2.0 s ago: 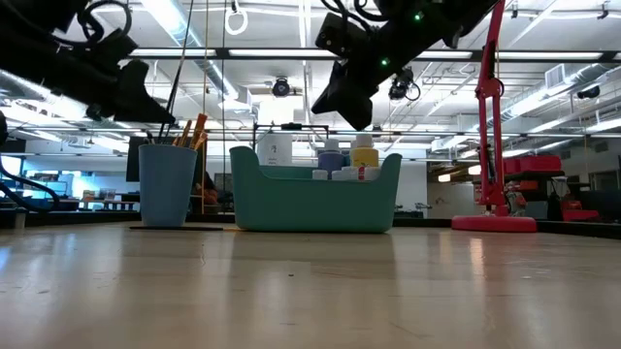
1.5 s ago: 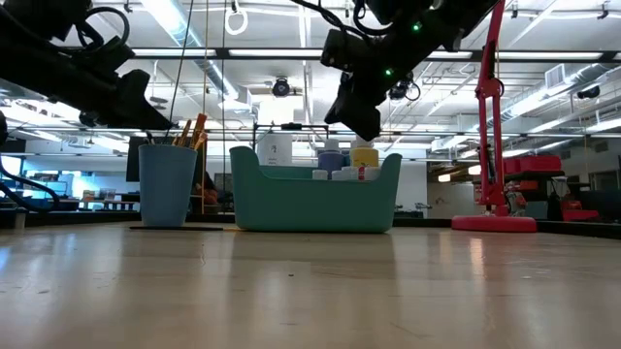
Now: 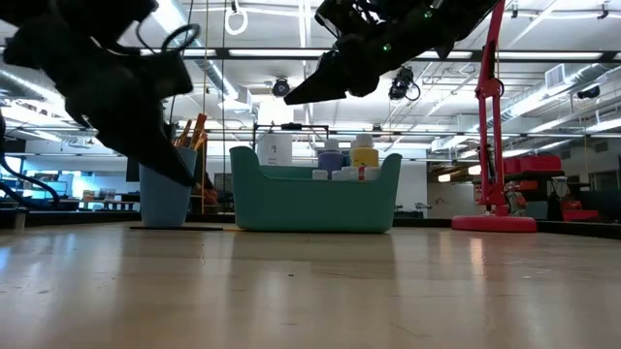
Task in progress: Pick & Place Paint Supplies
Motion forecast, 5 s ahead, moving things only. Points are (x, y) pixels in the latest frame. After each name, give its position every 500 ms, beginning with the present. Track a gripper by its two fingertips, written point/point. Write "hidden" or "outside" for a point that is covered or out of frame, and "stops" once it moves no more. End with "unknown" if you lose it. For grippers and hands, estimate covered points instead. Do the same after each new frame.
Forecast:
robot's left gripper: (191, 181)/(187, 178) (235, 195)/(238, 202) (233, 212)/(243, 220) (232, 210)/(243, 219) (235, 214)/(245, 221) (243, 214)/(249, 214) (178, 143)/(183, 142) (161, 122)/(163, 122) (166, 117)/(168, 120) (169, 116)/(171, 118) (183, 112)/(184, 113)
robot's right gripper: (285, 102)/(285, 102) (284, 100)/(284, 100) (286, 104)/(286, 104) (286, 104)/(286, 104) (286, 104)/(286, 104) (291, 113)/(291, 112) (276, 102)/(275, 106) (226, 187)/(229, 186) (246, 194)/(252, 189) (220, 178)/(225, 176) (216, 203)/(223, 202)

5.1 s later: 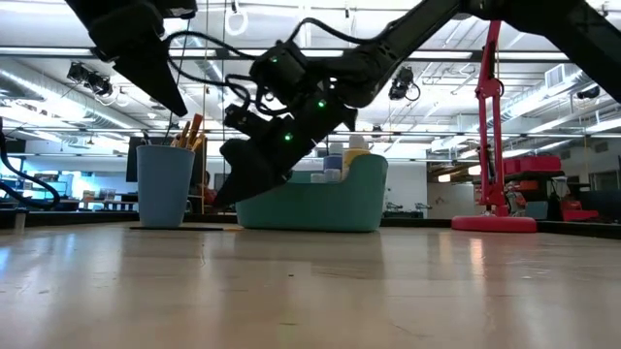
robot's left gripper: (183, 112)/(185, 114) (181, 113)/(182, 115) (182, 113)/(185, 113) (205, 112)/(210, 109) (234, 197)/(232, 203) (228, 214)/(226, 218) (232, 219)/(231, 223) (234, 201)/(236, 206) (232, 199)/(237, 200) (234, 217)/(235, 218) (238, 222)/(239, 223)
robot's right gripper: (217, 208)/(224, 206) (226, 187)/(232, 184) (257, 202)/(259, 194) (341, 147)/(339, 142) (405, 125)/(405, 121) (392, 107)/(393, 108) (390, 104)/(391, 107) stops

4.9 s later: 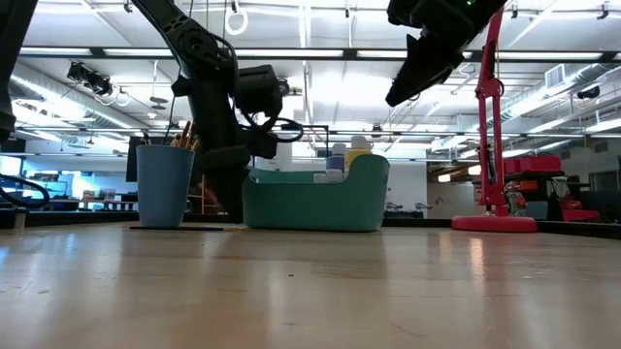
black paintbrush: (184, 229) (184, 229) (184, 229) (184, 229) (184, 229) (182, 228) (183, 202) (187, 136) (191, 71) (191, 106) (175, 166)
robot's left gripper: (238, 221)/(239, 223) (240, 221)/(237, 223) (234, 224)/(231, 224) (229, 223)/(231, 225) (229, 229)/(228, 231) (229, 237)/(226, 239) (236, 229)/(236, 229) (253, 196)/(253, 196) (244, 49)/(244, 49) (221, 65)/(221, 65) (202, 107)/(203, 107)
robot's right gripper: (388, 103)/(389, 105) (386, 102)/(388, 104) (384, 100)/(386, 102) (383, 99)/(385, 102) (383, 99)/(385, 102) (383, 99)/(385, 101) (383, 99)/(385, 101) (385, 99)/(386, 102) (392, 116)/(392, 117) (386, 110)/(386, 113) (383, 108)/(383, 110)

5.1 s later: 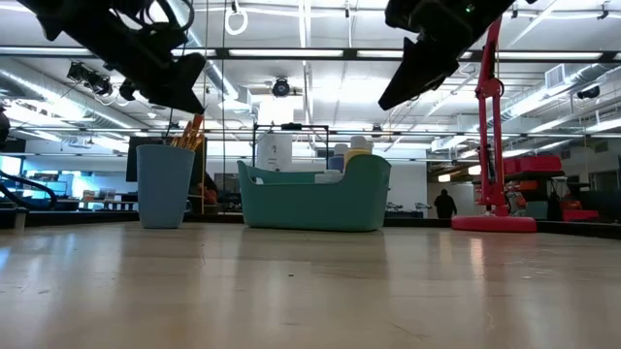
robot's left gripper: (201, 110)/(202, 110) (197, 108)/(202, 108) (182, 54)/(185, 53) (145, 18)/(139, 10) (135, 1)/outside (155, 46)/(148, 42) (157, 67)/(149, 61) (161, 74)/(155, 69) stops
robot's right gripper: (381, 106)/(382, 109) (373, 99)/(375, 102) (357, 57)/(353, 64) (396, 12)/(387, 23) (446, 21)/(438, 31) (477, 53)/(466, 62) (486, 66)/(474, 74) (486, 71)/(474, 79) stops

